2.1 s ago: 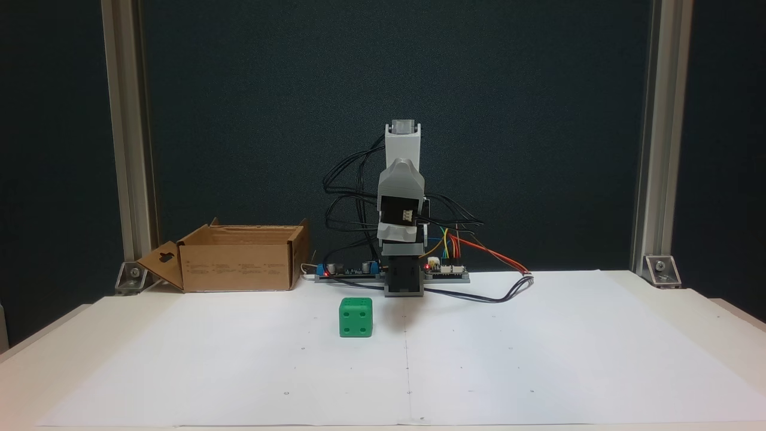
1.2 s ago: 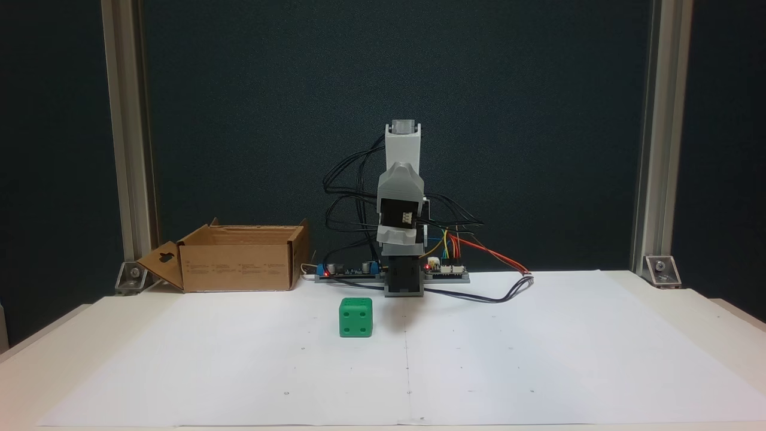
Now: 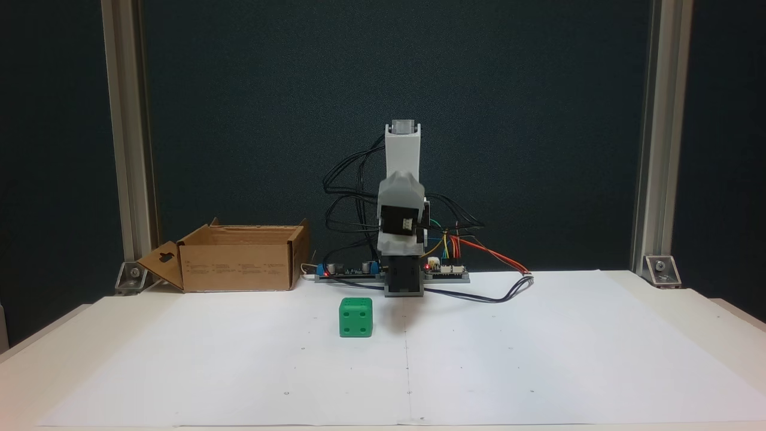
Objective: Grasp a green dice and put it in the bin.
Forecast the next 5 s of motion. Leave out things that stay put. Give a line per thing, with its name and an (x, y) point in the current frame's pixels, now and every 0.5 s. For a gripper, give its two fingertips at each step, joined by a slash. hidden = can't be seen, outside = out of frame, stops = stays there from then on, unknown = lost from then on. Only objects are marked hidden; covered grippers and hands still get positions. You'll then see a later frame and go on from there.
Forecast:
gray robot gripper: (402, 176)/(400, 244) (398, 214)/(398, 272) (387, 234)/(391, 277) (372, 244)/(380, 268) (356, 253)/(370, 259) (350, 262)/(364, 262) (346, 271)/(359, 267) (343, 279)/(357, 272) (344, 291)/(357, 282) (345, 310)/(358, 296) (344, 322)/(357, 306)

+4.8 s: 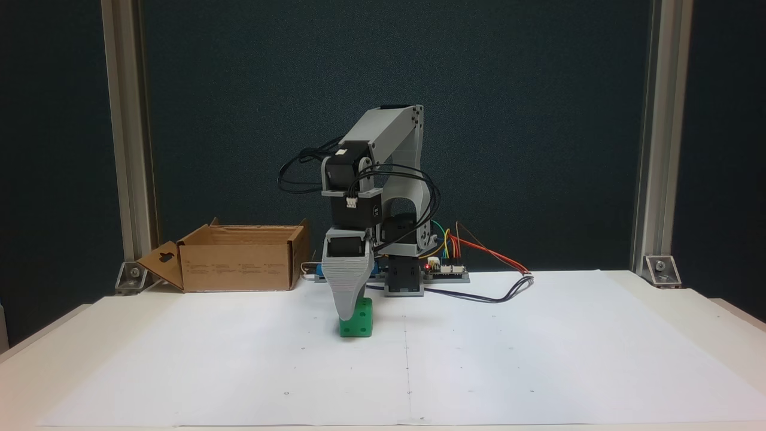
green dice: (356, 317) (356, 317) (356, 317) (356, 317) (356, 317) (353, 251) (319, 213) (244, 209) (248, 237) hidden hidden
gray robot gripper: (345, 318)/(358, 303) (342, 328)/(357, 310) (345, 333)/(358, 315) (347, 339)/(358, 318) (348, 338)/(358, 320) (341, 268)/(356, 260) (300, 226)/(322, 225) (222, 215)/(259, 220) (222, 236)/(260, 239) (192, 178)/(239, 201) (249, 94)/(273, 153)

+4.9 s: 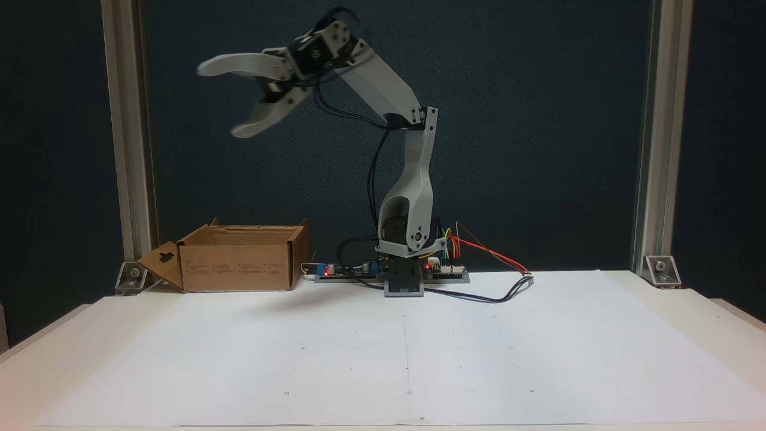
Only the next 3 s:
gray robot gripper: (200, 71)/(233, 133) (446, 188)/(431, 233) (424, 182)/(415, 237) (402, 175)/(399, 241) (392, 184)/(391, 254) (395, 183)/(394, 254) (401, 173)/(401, 246)

